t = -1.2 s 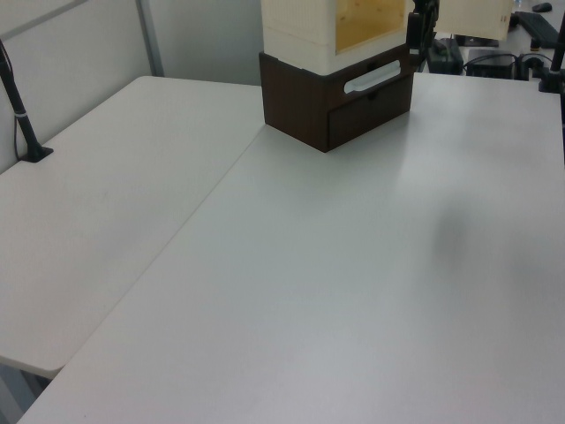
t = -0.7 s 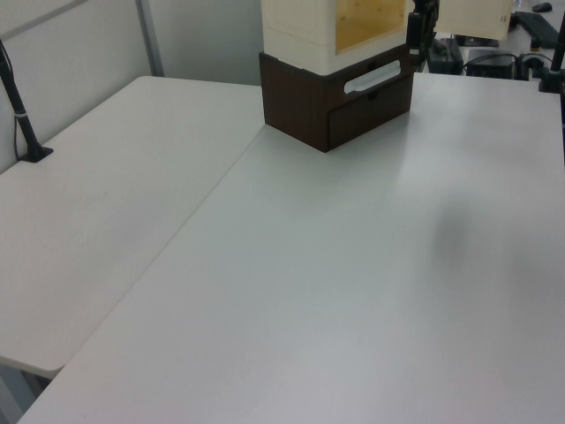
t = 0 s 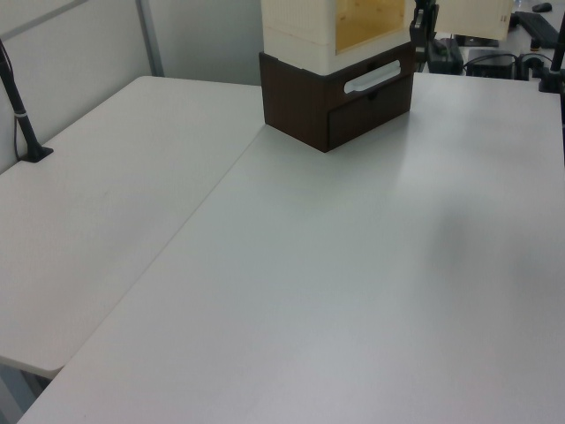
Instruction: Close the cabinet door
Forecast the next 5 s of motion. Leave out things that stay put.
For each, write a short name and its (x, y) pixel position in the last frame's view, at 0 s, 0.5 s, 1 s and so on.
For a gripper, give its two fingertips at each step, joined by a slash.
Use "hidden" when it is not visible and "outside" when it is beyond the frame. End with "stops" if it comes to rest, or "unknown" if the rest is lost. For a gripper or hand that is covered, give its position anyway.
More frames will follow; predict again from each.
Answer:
cream cabinet door with brown handle: (461, 16) (461, 16) (461, 16) (461, 16) (461, 16) (461, 16) (459, 17) (450, 19) (428, 23) (390, 24) (377, 22)
gripper: (423, 59)/(422, 60) (425, 23)/(425, 24) outside outside outside outside outside outside outside outside outside

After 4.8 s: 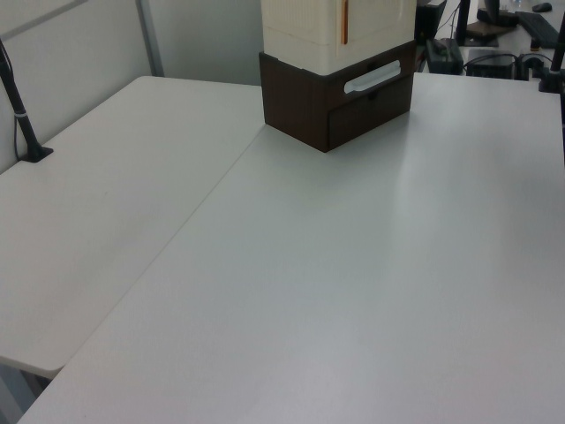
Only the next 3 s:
gripper: outside outside outside (380, 23)/(380, 23) (390, 39)/(390, 39) (409, 47)/(408, 47) (419, 43)/(411, 56)

